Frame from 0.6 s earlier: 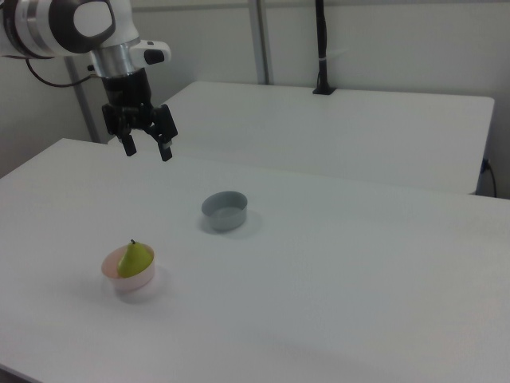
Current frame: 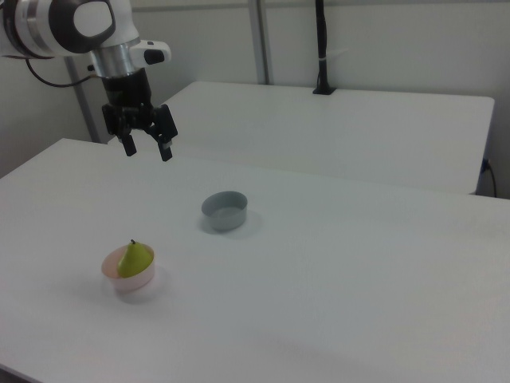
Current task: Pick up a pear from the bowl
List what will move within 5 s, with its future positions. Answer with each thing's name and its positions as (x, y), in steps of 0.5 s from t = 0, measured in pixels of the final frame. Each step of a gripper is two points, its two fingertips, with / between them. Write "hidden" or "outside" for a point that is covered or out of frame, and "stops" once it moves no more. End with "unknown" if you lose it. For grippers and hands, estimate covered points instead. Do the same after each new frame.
green pear: (135, 262) (135, 262) (135, 262) (135, 262) (135, 262) (135, 262) (135, 262) (135, 262) (135, 262) (133, 260) (132, 249)
gripper: (167, 160)/(135, 156) (166, 160)/(134, 156) (146, 157)/(112, 155) (137, 174)/(99, 174) (140, 213)/(102, 217) (146, 241)/(107, 248) (150, 251)/(113, 259) (150, 258)/(116, 265) (148, 258)/(118, 265) (147, 258)/(117, 264) (144, 248)/(114, 254)

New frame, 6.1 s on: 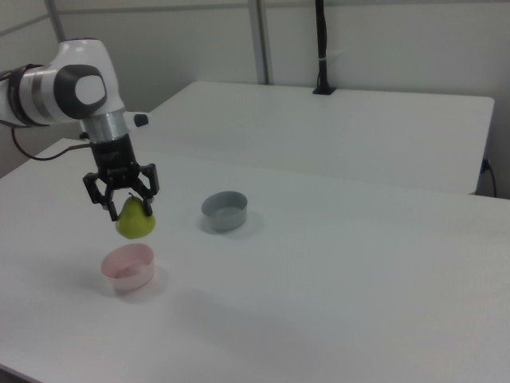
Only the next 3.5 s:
green pear: (135, 219) (174, 241) (212, 264) (235, 278) stops
gripper: (150, 216)/(119, 221) (210, 232)/(179, 232) (241, 256)/(211, 254) (243, 269)/(225, 267) (251, 266)/(218, 262) (231, 209)/(195, 207) (201, 171)/(169, 168) (179, 163)/(147, 157)

